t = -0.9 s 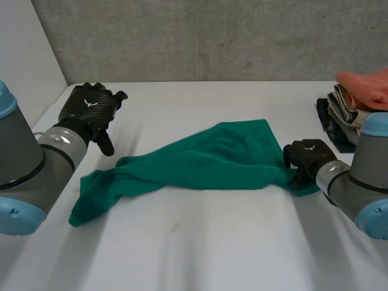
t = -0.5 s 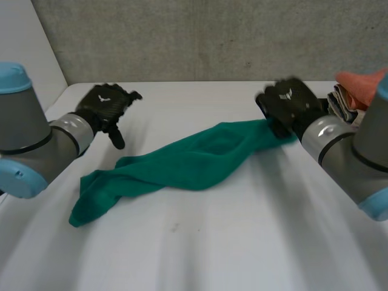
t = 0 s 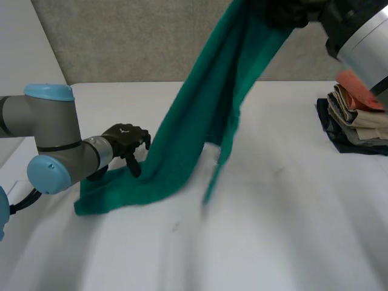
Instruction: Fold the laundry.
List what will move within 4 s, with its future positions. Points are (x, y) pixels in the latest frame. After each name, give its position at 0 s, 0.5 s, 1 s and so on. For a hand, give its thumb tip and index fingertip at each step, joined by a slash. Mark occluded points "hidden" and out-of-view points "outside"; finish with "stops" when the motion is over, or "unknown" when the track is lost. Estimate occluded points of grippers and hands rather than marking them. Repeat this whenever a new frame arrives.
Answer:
green towel: (193, 118) (227, 115) (209, 91) (194, 143) (190, 154) (189, 154) (190, 121) (192, 79) (194, 37)
left gloved robot hand: (137, 175)/(148, 146) (178, 196)/(192, 173) (133, 56)/(141, 39) (127, 176)/(142, 141) (121, 175)/(137, 137) (127, 170)/(141, 145) (112, 135)/(124, 116) (91, 91)/(101, 77) (71, 46)/(79, 37)
right gloved robot hand: (271, 24)/(257, 8) outside outside (289, 183)/(271, 160) (289, 183)/(271, 159) (292, 179)/(274, 155) (303, 140)/(287, 118) (316, 93)/(303, 73) (328, 46)/(318, 27)

